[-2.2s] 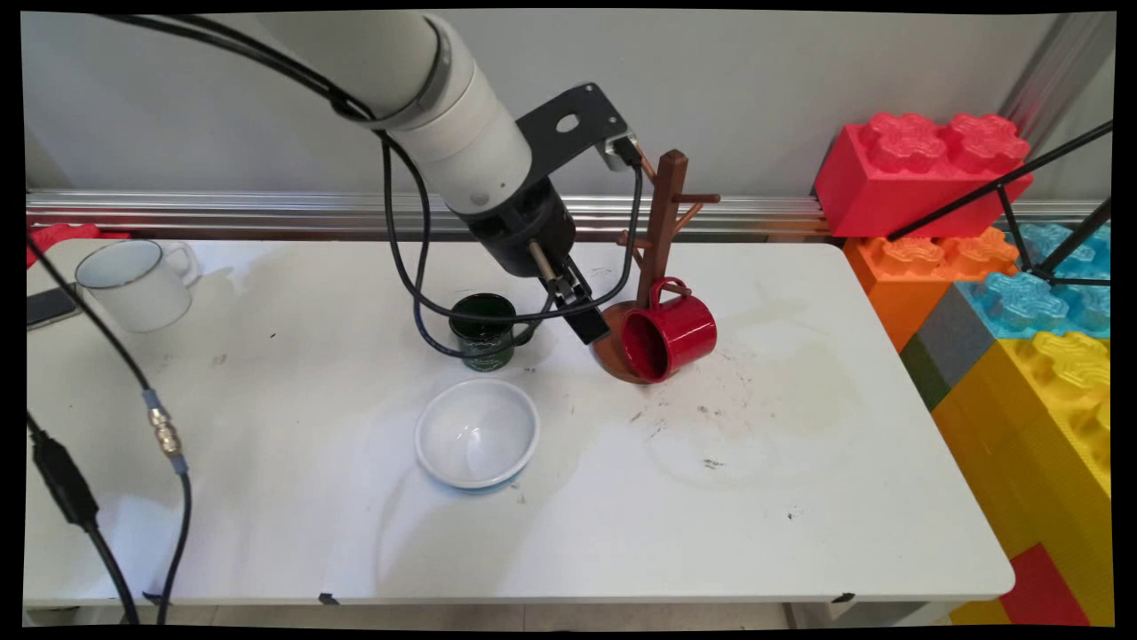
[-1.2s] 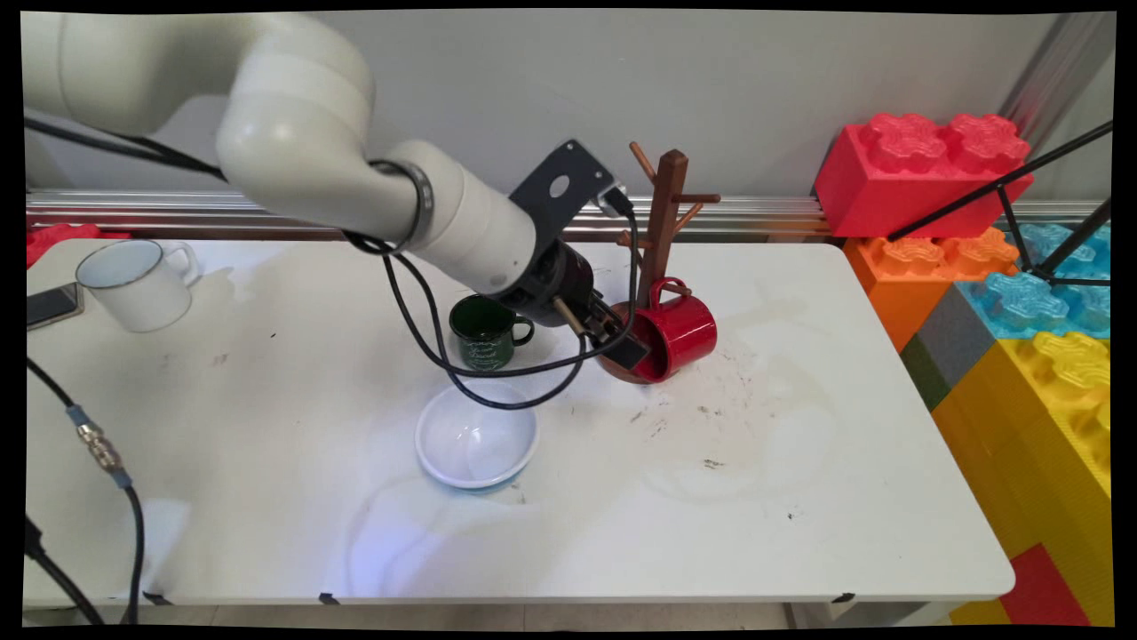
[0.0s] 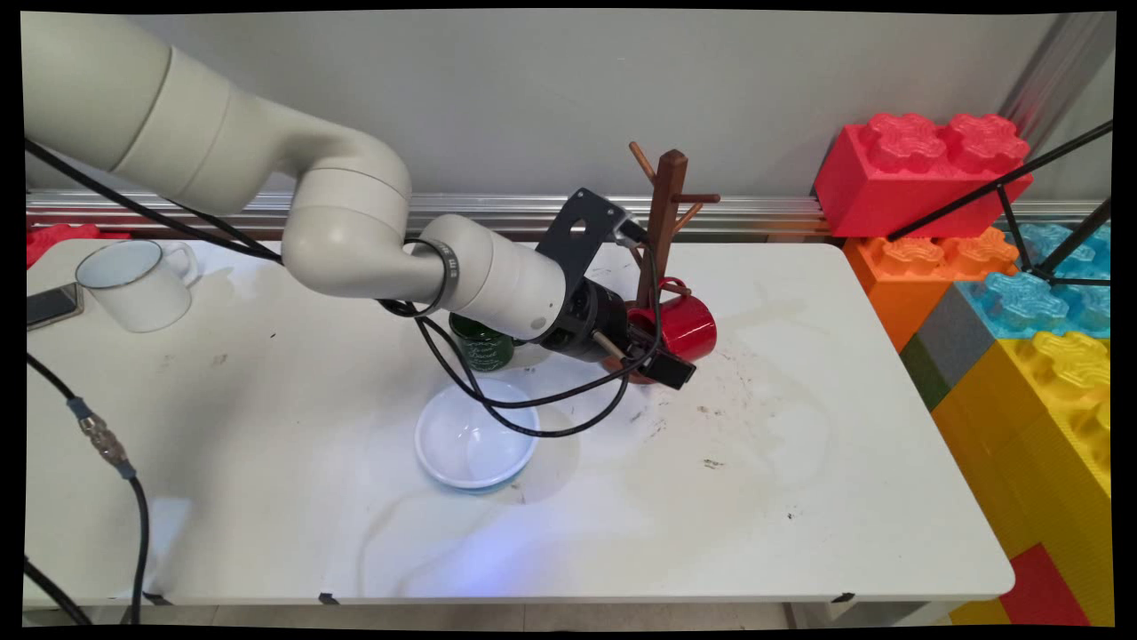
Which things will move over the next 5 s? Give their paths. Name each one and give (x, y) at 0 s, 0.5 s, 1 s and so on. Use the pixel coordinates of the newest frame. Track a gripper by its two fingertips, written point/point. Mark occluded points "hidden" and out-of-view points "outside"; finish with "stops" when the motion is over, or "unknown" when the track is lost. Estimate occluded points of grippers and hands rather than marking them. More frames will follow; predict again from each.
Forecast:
black robot gripper: (684, 377)/(664, 329) (691, 376)/(670, 329) (698, 378)/(675, 330) (706, 378)/(679, 330) (712, 375)/(684, 329) (709, 369)/(684, 331) (695, 359)/(682, 337) (684, 354)/(678, 341) (678, 351)/(673, 339) (678, 346)/(674, 336) (689, 343)/(684, 332)

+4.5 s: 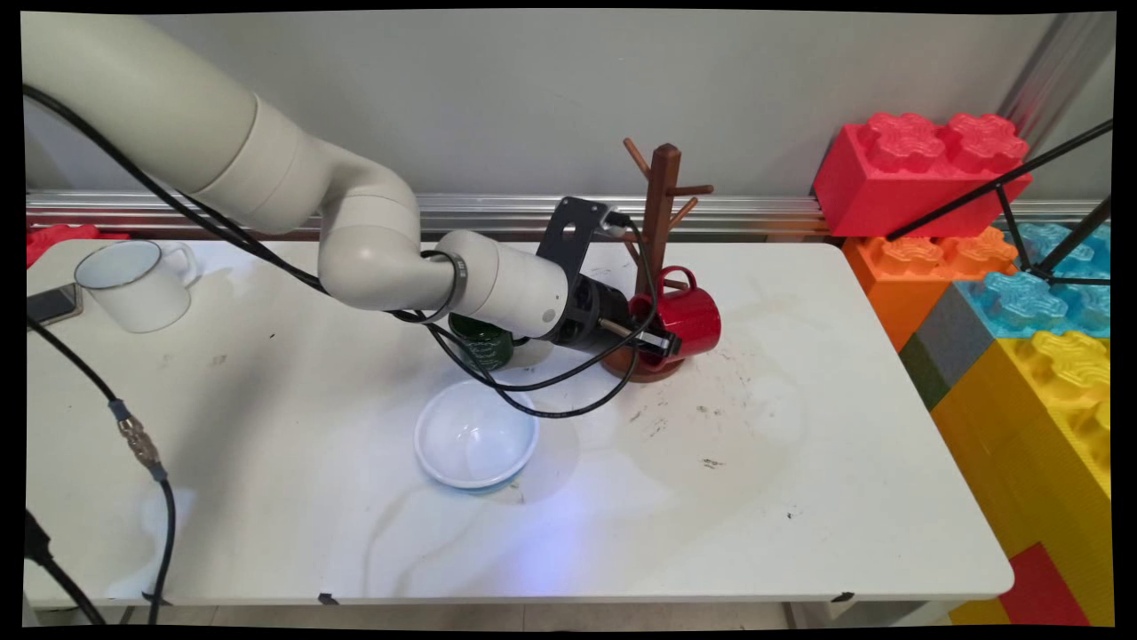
red mug: (677, 324) (684, 320) (699, 323) (716, 350) (726, 367) (715, 364) (697, 359) (676, 369) (655, 379) (632, 390) (611, 409)
black robot gripper: (677, 347)/(673, 336) (688, 343)/(683, 333) (706, 346)/(701, 335) (719, 356)/(714, 346) (727, 363)/(721, 352) (715, 361)/(711, 350) (696, 360)/(694, 348) (679, 381)/(677, 369) (663, 402)/(660, 390) (642, 425)/(638, 412) (616, 450)/(615, 437)

